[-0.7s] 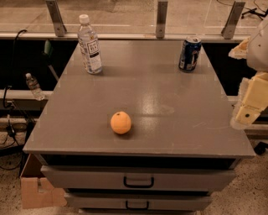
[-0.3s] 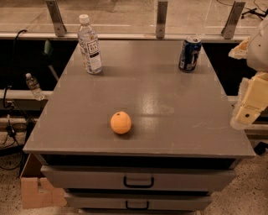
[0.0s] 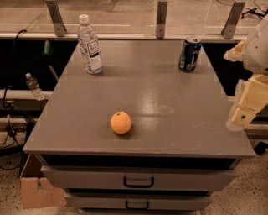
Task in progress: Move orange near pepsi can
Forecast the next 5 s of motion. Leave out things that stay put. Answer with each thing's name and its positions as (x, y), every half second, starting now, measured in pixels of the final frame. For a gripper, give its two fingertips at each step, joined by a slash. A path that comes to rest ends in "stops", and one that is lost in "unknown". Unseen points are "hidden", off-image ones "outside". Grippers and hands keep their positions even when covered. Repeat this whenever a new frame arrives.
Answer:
orange: (121, 123) (121, 123) (121, 123) (121, 123) (121, 123) (121, 123) (125, 119) (137, 107) (146, 97) (155, 91) (176, 78)
cream robot gripper: (232, 128)/(225, 57) (191, 144)/(184, 75) (156, 152)/(151, 85) (132, 155)/(129, 91) (120, 157)/(119, 96) (115, 146)/(116, 108) (119, 133)/(120, 109) (131, 117)/(133, 97) (140, 107)/(142, 87) (148, 101)/(151, 80) (169, 87)/(174, 67)

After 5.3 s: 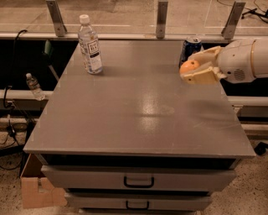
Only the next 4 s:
orange: (190, 69) (198, 64) (202, 61) (204, 64) (203, 66) (200, 69) (200, 71) stops
cream robot gripper: (183, 78)/(189, 58) (190, 71)/(197, 53) (194, 67)/(201, 51) (196, 69)/(203, 54) (196, 71)/(202, 57) (192, 73)/(202, 57) (191, 77)/(209, 55) (195, 83)/(223, 51) (209, 88)/(240, 47)

